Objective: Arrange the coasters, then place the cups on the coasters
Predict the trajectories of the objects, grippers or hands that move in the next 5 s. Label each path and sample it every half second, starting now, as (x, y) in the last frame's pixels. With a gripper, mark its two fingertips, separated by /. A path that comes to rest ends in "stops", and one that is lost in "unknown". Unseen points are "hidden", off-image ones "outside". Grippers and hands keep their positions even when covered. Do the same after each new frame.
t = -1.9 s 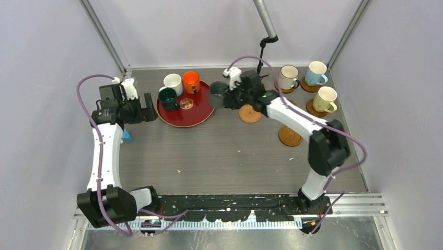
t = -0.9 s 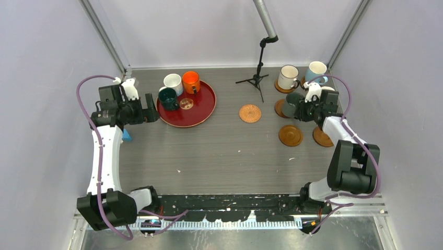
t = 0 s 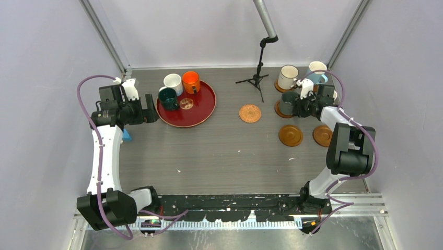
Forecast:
orange mug: (191, 82) (191, 82) (191, 82) (191, 82) (191, 82) (191, 82) (191, 82) (195, 89) (200, 107) (203, 114) (203, 115)
dark green mug: (168, 99) (168, 99) (168, 99) (168, 99) (168, 99) (168, 99) (168, 99) (172, 107) (176, 126) (178, 133) (178, 134)
white mug: (172, 84) (172, 84) (172, 84) (172, 84) (172, 84) (172, 84) (172, 84) (175, 92) (180, 109) (182, 116) (183, 117)
round red tray: (186, 104) (186, 104) (186, 104) (186, 104) (186, 104) (186, 104) (186, 104) (190, 111) (195, 130) (197, 137) (197, 137)
robot's left gripper: (138, 118)/(158, 116) (138, 118)/(158, 116) (137, 118)/(158, 116) (141, 120)/(161, 120) (143, 117)/(160, 116) (146, 108)/(155, 107) (151, 105)/(159, 104) (160, 113)/(161, 113) (165, 137)/(166, 137) (151, 135)/(165, 136) (133, 125)/(155, 124)
robot's right gripper: (294, 111)/(296, 110) (293, 110)/(296, 109) (289, 114)/(299, 109) (280, 91)/(293, 84) (224, 94)/(234, 88) (215, 97)/(224, 94) (212, 98)/(219, 96) (217, 101)/(217, 101) (227, 123)/(227, 122) (227, 123)/(236, 120) (201, 128)/(210, 123)

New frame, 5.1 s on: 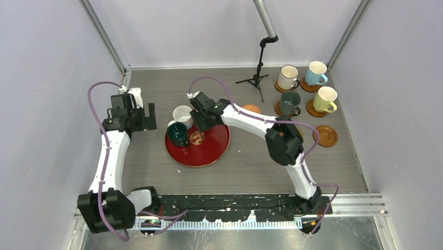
orange mug: (203, 115) (204, 115) (206, 115) (225, 115) (270, 111) (315, 122) (334, 129) (334, 132) stops
robot's right gripper: (202, 129)/(210, 124) (208, 125)/(213, 122) (211, 124)/(214, 122) (231, 119)/(233, 117) (279, 119)/(281, 117) (321, 131)/(324, 130) (341, 139)/(343, 138) (338, 143)/(341, 142) (337, 141)/(339, 140) (335, 141)/(337, 139) (331, 144)/(338, 140)

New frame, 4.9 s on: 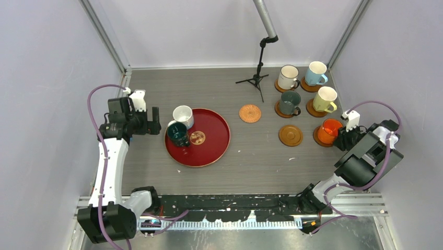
dark green mug: (178, 134) (178, 134) (178, 134) (178, 134) (178, 134) (180, 134) (187, 135) (220, 128) (258, 125) (290, 130) (293, 132)
robot's right gripper: (333, 142)/(337, 140) (332, 138)/(343, 132) (294, 109)/(308, 100) (212, 126)/(222, 113) (185, 144)/(195, 134) (185, 141)/(190, 136) (196, 142)/(197, 140) (231, 137)/(232, 135) (265, 131)/(267, 130) (297, 138)/(300, 136) (298, 142)/(300, 141)

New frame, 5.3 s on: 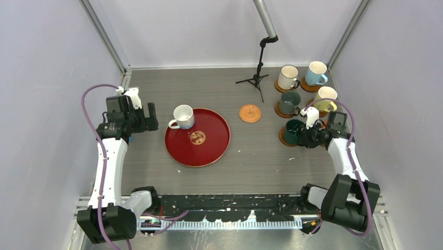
white mug: (183, 117) (183, 117) (183, 117) (183, 117) (183, 117) (185, 117) (190, 119) (190, 119) (190, 119) (190, 119) (195, 121)
robot's left gripper: (136, 125)/(157, 123) (136, 125)/(157, 123) (137, 124)/(158, 124) (151, 124)/(168, 130) (164, 123)/(179, 133) (175, 126)/(189, 137) (189, 130)/(203, 140) (157, 111)/(177, 114) (137, 120)/(159, 118) stops
robot's right gripper: (300, 140)/(302, 139) (300, 141)/(302, 139) (297, 141)/(308, 135) (286, 125)/(297, 117) (275, 122)/(286, 116) (274, 121)/(286, 115) (261, 120)/(273, 115) (223, 122)/(236, 115) (189, 136)/(201, 127) (192, 133)/(200, 128) (200, 129)/(202, 128)

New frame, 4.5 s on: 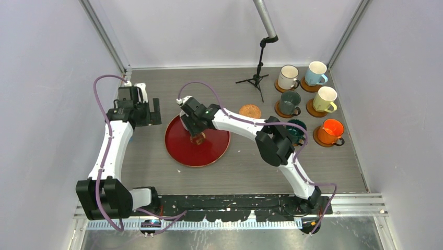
white mug: (190, 119) (195, 121) (203, 114) (237, 98) (247, 103) (251, 106) stops
round red tray: (197, 137) (197, 137) (197, 137) (197, 137) (197, 137) (197, 137) (197, 137) (197, 137) (197, 137) (198, 135) (199, 124)
robot's left gripper: (138, 122)/(159, 120) (139, 122)/(160, 120) (141, 121)/(162, 120) (142, 120)/(163, 119) (143, 120)/(164, 119) (143, 120)/(164, 119) (144, 120)/(164, 119) (150, 121)/(170, 124) (185, 125)/(195, 132) (197, 113)/(204, 118) (204, 98)/(210, 102)
robot's right gripper: (193, 132)/(200, 128) (200, 129)/(203, 128) (213, 123)/(215, 121) (249, 113)/(251, 112) (255, 116)/(257, 115) (257, 117)/(259, 116) (256, 118)/(258, 117) (252, 120)/(263, 114) (254, 104)/(268, 98) (267, 107)/(282, 102) (273, 107)/(288, 103)

